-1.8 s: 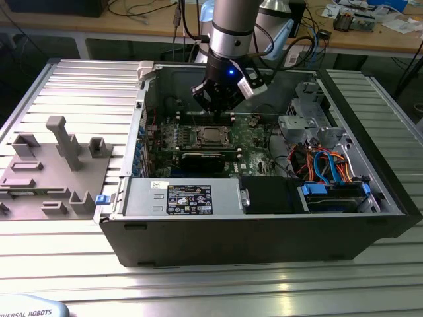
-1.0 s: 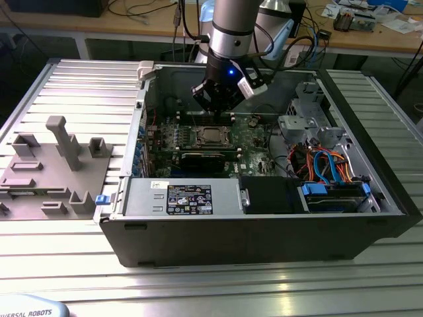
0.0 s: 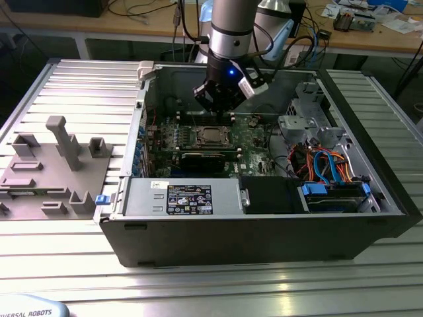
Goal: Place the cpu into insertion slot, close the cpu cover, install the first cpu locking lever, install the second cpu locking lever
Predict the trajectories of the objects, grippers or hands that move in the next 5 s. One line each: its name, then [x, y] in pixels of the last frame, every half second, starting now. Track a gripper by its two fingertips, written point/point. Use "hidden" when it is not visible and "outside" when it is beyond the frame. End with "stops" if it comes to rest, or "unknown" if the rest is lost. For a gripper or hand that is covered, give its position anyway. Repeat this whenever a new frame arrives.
gripper: [217, 122]/[217, 122] [213, 122]/[212, 122] [211, 122]/[211, 122] [210, 122]/[209, 122] [209, 122]/[209, 122] [209, 121]/[209, 121] [209, 121]/[209, 121] [208, 121]/[208, 121] [207, 121]/[207, 121] [205, 121]/[205, 121] [202, 121]/[202, 121]

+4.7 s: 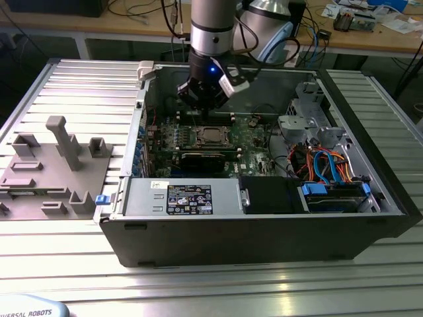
gripper: [204, 121]/[204, 121] [200, 121]/[200, 121] [196, 120]/[196, 120] [192, 119]/[192, 119] [188, 117]/[188, 117] [184, 115]/[184, 115] [183, 113]/[183, 113] [183, 108]/[183, 108] [192, 108]/[191, 108] [193, 108]/[192, 108] [195, 109]/[195, 109]

